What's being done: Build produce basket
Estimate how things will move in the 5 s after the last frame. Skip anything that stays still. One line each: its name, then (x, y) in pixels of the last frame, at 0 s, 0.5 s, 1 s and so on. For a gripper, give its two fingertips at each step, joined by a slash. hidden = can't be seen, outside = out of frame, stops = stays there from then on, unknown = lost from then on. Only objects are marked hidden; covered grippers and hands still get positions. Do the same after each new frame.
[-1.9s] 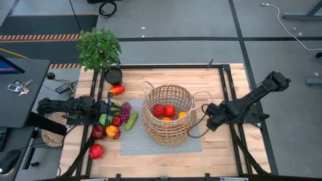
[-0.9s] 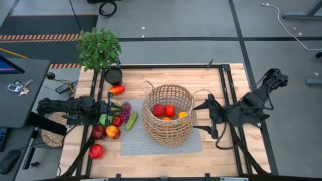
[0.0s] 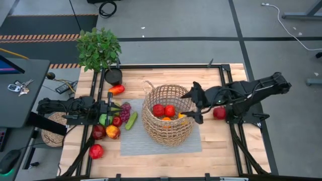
robot's right gripper: (181, 113)/(181, 99) (177, 116)/(176, 101) (177, 108)/(176, 93) (188, 110)/(186, 96) (202, 128)/(199, 114) (212, 127)/(215, 115) (215, 120)/(219, 110) (215, 121)/(218, 109) (220, 119)/(221, 106) (218, 119)/(219, 106) (211, 122)/(214, 111)

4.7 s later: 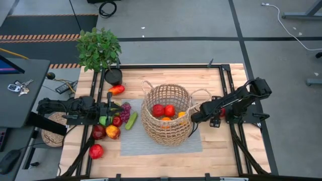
dark red pomegranate: (219, 113) hidden hidden hidden (199, 121) (195, 117) (188, 112) (181, 107) (176, 94) (172, 87) (170, 86)
robot's right gripper: (218, 119)/(219, 107) (208, 125)/(212, 113) (203, 126)/(207, 115) (199, 128)/(201, 116) (196, 125)/(200, 113) (196, 128)/(199, 116) (194, 138)/(193, 126) (185, 119)/(183, 105) (177, 101)/(179, 84) (173, 99)/(173, 86) (173, 94)/(169, 87)

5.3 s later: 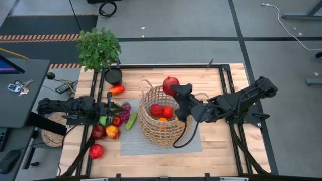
dark red pomegranate: (171, 86) (171, 90) (169, 95) (170, 98) (170, 101) (173, 101) (175, 99) (177, 102) (177, 105) (175, 105) (173, 105)
robot's right gripper: (172, 95)/(171, 85) (172, 99)/(173, 84) (170, 103)/(171, 88) (171, 100)/(173, 87) (168, 106)/(169, 93) (174, 106)/(174, 93) (174, 104)/(175, 94) (176, 107)/(177, 96) (176, 110)/(177, 100) (174, 110)/(175, 99) (172, 110)/(174, 100)

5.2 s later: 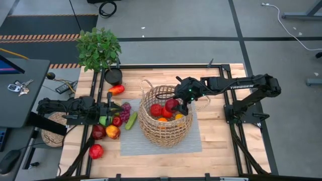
dark red pomegranate: (172, 105) (164, 107) hidden (167, 118) (171, 128) (173, 134) stops
robot's right gripper: (171, 110)/(173, 99) (162, 114)/(163, 103) (167, 128)/(168, 118) (167, 130)/(169, 119) (167, 113)/(168, 99) (182, 108)/(181, 94) (196, 103)/(193, 90) (203, 107)/(197, 94) (207, 108)/(201, 96) (206, 111)/(200, 100) (205, 113)/(199, 101)

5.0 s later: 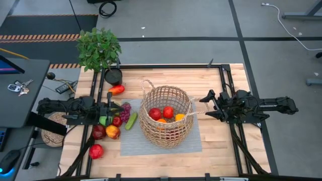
robot's left gripper: (125, 109)/(125, 110) (125, 109)/(125, 110) (125, 109)/(125, 110) (125, 109)/(125, 110) (125, 103)/(125, 104) (124, 107)/(124, 108) (124, 104)/(124, 104) (125, 105)/(126, 108) (123, 106)/(125, 112) (123, 113)/(124, 119) (123, 114)/(124, 121)

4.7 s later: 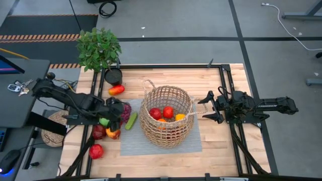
dark red apple: (99, 132) (99, 132) (99, 132) (99, 132) (99, 132) hidden (99, 132) (99, 132) (102, 132) (117, 133) (128, 132)
robot's left gripper: (123, 114)/(124, 120) (123, 115)/(123, 122) (122, 115)/(123, 124) (121, 118)/(122, 128) (115, 126)/(115, 137) (115, 128)/(111, 141) (119, 129)/(112, 140) (117, 128)/(110, 138) (117, 126)/(110, 136) (122, 127)/(118, 139) (129, 126)/(130, 139)

